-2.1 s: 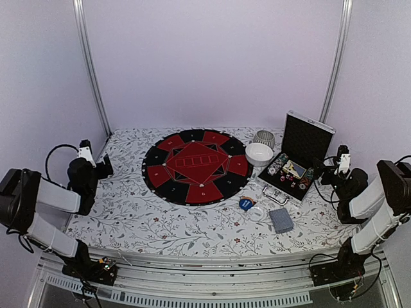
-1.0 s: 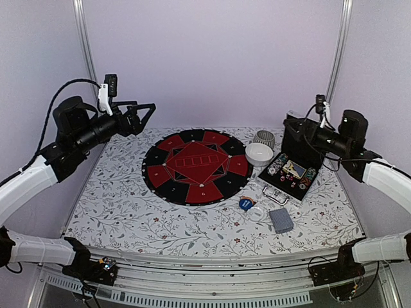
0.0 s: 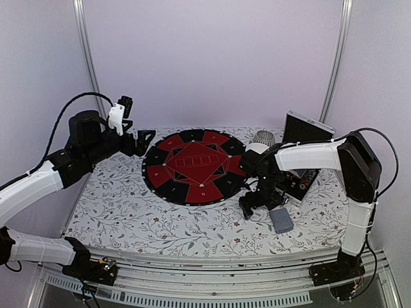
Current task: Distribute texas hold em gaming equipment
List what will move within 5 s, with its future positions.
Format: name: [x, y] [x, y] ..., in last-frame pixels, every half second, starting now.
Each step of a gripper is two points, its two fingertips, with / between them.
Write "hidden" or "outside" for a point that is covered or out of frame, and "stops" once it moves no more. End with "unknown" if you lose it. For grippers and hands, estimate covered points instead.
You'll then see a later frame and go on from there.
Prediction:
clear round dealer button: [256, 214] [248, 211] [230, 205] [212, 199] [194, 176] [180, 172] [176, 172] [153, 162] [155, 173] stops
left gripper: [155, 132]/[141, 132] [159, 136]/[145, 134] [169, 144]/[155, 139] [178, 152]/[165, 144] [185, 172]/[179, 165] [179, 175]/[177, 169] [176, 173]/[175, 170] [152, 164]/[151, 160] [156, 171]/[155, 168] [147, 164]/[144, 151] [147, 151]/[141, 141]
right gripper: [247, 218]/[270, 209] [241, 216]/[260, 208] [226, 210]/[238, 204] [210, 203]/[216, 200] [195, 182]/[199, 179] [181, 179]/[185, 175] [178, 186]/[190, 181] [200, 174]/[210, 171] [201, 178]/[212, 175] [213, 185]/[225, 180] [232, 198]/[245, 191]

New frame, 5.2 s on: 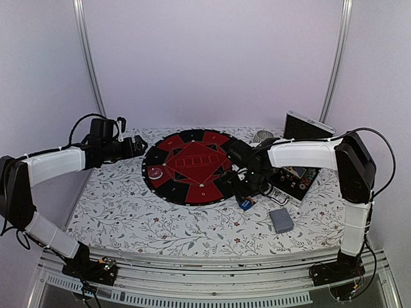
blue small blind button: [245, 204] [245, 204] [245, 204] [238, 193] [227, 173] [228, 184] stops
left gripper: [147, 146]/[140, 137] [149, 149]/[142, 140] [150, 149]/[143, 141] [149, 148]/[142, 140] [148, 147]/[141, 139] [148, 147]/[141, 139] [152, 153]/[145, 144] [159, 165]/[155, 156] [169, 188]/[172, 179] [178, 207]/[187, 198] [177, 207]/[187, 202]
right gripper: [240, 204]/[254, 196] [239, 207]/[253, 200] [239, 207]/[252, 201] [233, 195]/[244, 191] [222, 174]/[233, 171] [222, 184]/[235, 182] [219, 177]/[232, 174] [219, 176]/[233, 172] [228, 187]/[238, 183] [235, 195]/[243, 191] [235, 196]/[244, 193]

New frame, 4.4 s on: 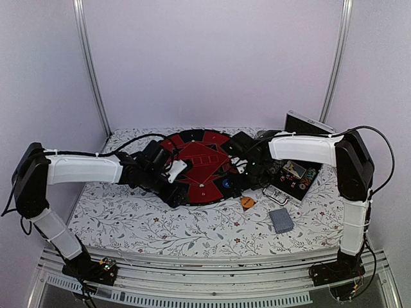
left gripper: [178, 207]/[187, 198] [177, 207]/[187, 201] [177, 208]/[187, 204] [173, 205]/[183, 201] [168, 200]/[177, 194] [167, 206]/[173, 201] [166, 218]/[171, 213] [164, 215]/[167, 212] [159, 202]/[163, 198] stops
right gripper: [235, 195]/[243, 191] [235, 196]/[244, 192] [236, 196]/[245, 194] [230, 196]/[238, 194] [221, 195]/[229, 194] [218, 202]/[226, 200] [217, 213]/[224, 210] [224, 215]/[233, 210] [236, 209]/[249, 202] [239, 205]/[252, 198] [239, 204]/[252, 197]

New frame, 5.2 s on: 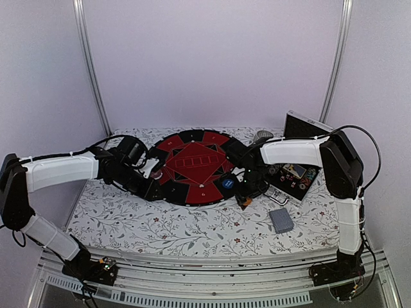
orange big blind button: [245, 201] [246, 203] [247, 205] [247, 206] [241, 190] [230, 162] [231, 164] stops
left gripper: [160, 200]/[164, 196] [160, 200]/[164, 196] [160, 200]/[164, 196] [160, 200]/[164, 196] [160, 200]/[164, 196] [160, 197]/[164, 194] [158, 196]/[162, 192] [158, 196]/[162, 192] [158, 196]/[162, 193] [158, 196]/[162, 193] [157, 193]/[161, 188]
right gripper: [240, 204]/[252, 198] [240, 207]/[252, 199] [241, 209]/[251, 201] [240, 210]/[251, 202] [235, 193]/[246, 187] [225, 162]/[236, 159] [225, 166]/[236, 162] [226, 169]/[237, 164] [224, 168]/[237, 164] [223, 168]/[236, 163] [221, 168]/[236, 163]

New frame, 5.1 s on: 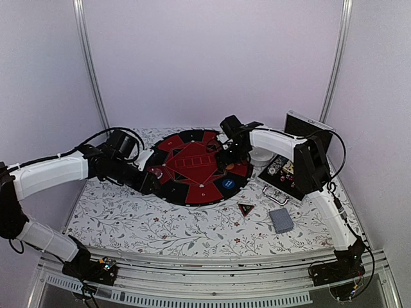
blue small blind button: [228, 184] [228, 184] [228, 184] [228, 184] [228, 184] [216, 190] [209, 192] [201, 194] stops
left gripper: [157, 192]/[161, 187] [158, 148]/[154, 142] [156, 133]/[143, 131] [152, 139]/[139, 137] stops
right gripper: [220, 169]/[236, 163] [214, 129]/[226, 134] [221, 167]/[233, 167] [219, 185]/[237, 181] [221, 187]/[234, 183] [210, 191]/[223, 188] [203, 190]/[216, 186] [196, 189]/[210, 185] [214, 166]/[229, 163] [219, 166]/[235, 161] [220, 170]/[235, 164]

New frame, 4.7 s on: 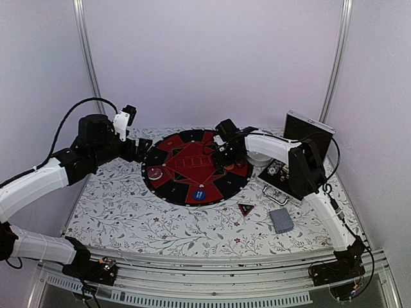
orange big blind button: [228, 166] [229, 167] [231, 170] [231, 184] stops
right gripper: [218, 169]/[235, 164] [222, 170]/[236, 165] [225, 171]/[237, 168] [226, 185]/[238, 181] [227, 187]/[239, 184] [216, 178]/[232, 176] [237, 134]/[248, 140] [279, 152]/[291, 158] [288, 160]/[302, 165] [274, 165]/[287, 168] [270, 166]/[281, 167]

